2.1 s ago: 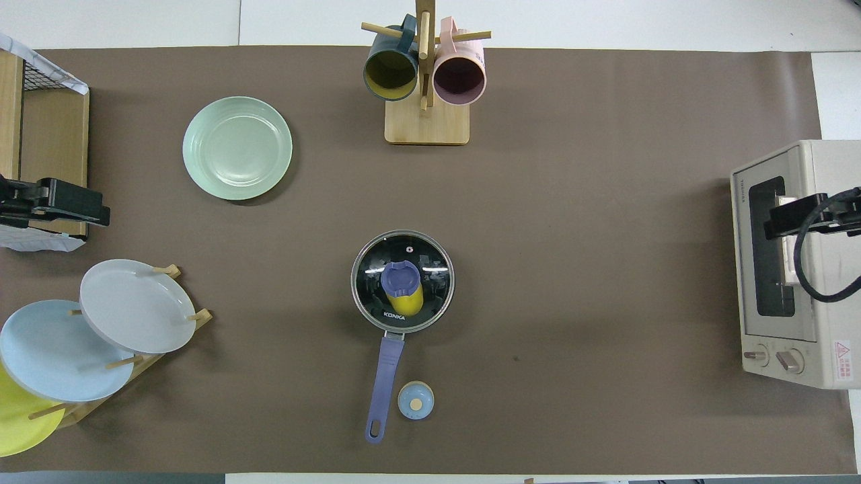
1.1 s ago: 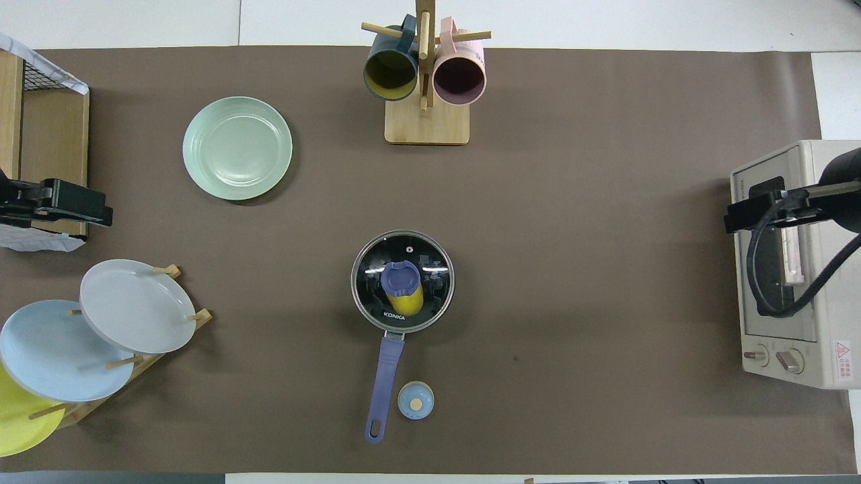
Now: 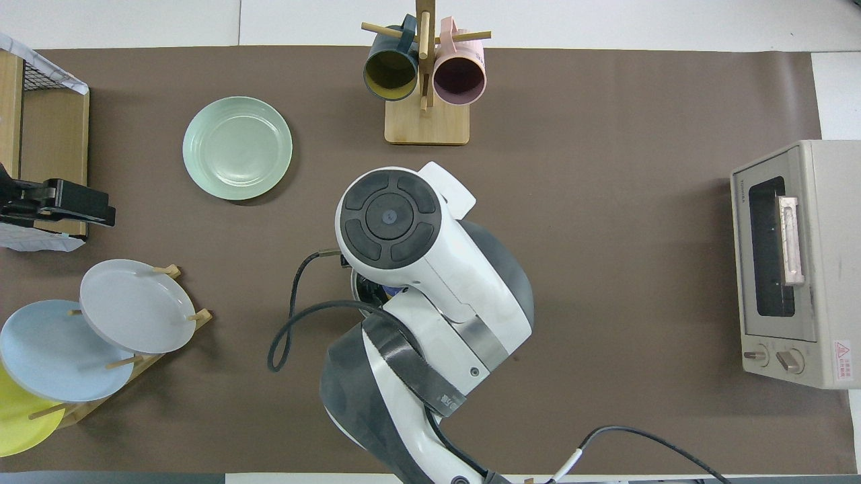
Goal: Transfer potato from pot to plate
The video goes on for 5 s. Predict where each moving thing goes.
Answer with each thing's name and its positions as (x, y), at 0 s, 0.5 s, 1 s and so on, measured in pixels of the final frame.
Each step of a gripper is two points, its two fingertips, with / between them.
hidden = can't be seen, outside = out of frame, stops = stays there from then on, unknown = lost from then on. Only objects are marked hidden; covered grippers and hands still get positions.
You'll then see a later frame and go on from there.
glass lid with blue knob: (402, 281) (402, 281) (402, 281) (402, 281) (403, 280) (416, 268) (509, 219) (629, 217) (643, 230) stops
robot's left gripper: (105, 215)/(28, 217) (107, 215)/(30, 216) (108, 215)/(31, 216) (108, 215)/(31, 216) (108, 215)/(31, 216) (108, 215)/(31, 216) (116, 212)/(40, 213) (249, 223)/(177, 235) (372, 249)/(312, 269) (422, 252)/(374, 273) (425, 273)/(378, 292)
robot's right gripper: (434, 254)/(373, 257) (419, 279)/(365, 286) (427, 277)/(374, 285) (426, 279)/(381, 286) (422, 277)/(385, 282) (424, 271)/(386, 276) (535, 200)/(496, 210) (665, 199)/(628, 209) (672, 219)/(639, 229) (664, 224)/(632, 235) (683, 220)/(636, 237)

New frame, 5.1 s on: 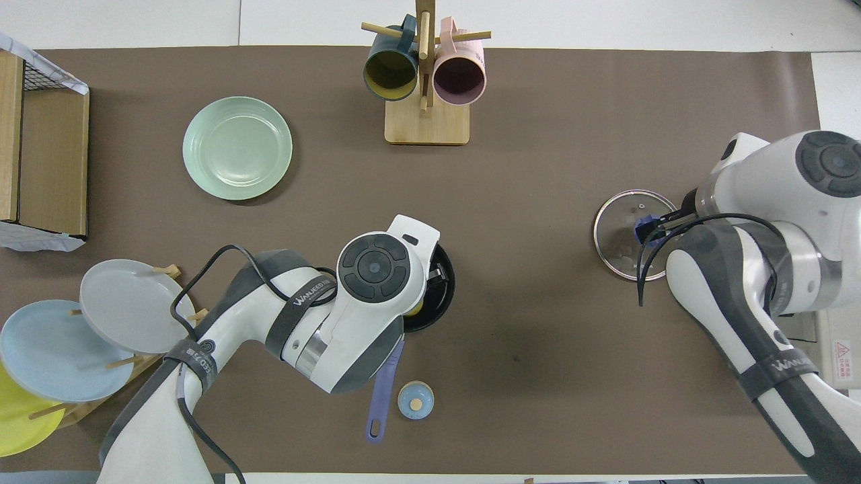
yellow potato: (404, 290) hidden hidden hidden hidden (361, 236) (267, 171) (225, 145) (232, 150) stops
robot's left gripper: (426, 279)/(380, 297) (427, 286)/(381, 304) (429, 285)/(383, 304) (421, 288)/(391, 300) (420, 283)/(394, 294) (372, 231)/(342, 244) (234, 160)/(202, 168) (233, 148)/(206, 152) (238, 153)/(212, 156) (230, 143)/(180, 149) (136, 150)/(68, 160)
robot's right gripper: (695, 216)/(645, 233) (782, 194)/(715, 213) (801, 195)/(728, 211) (814, 190)/(739, 205) (838, 203)/(759, 217) (847, 221)/(769, 233) stops

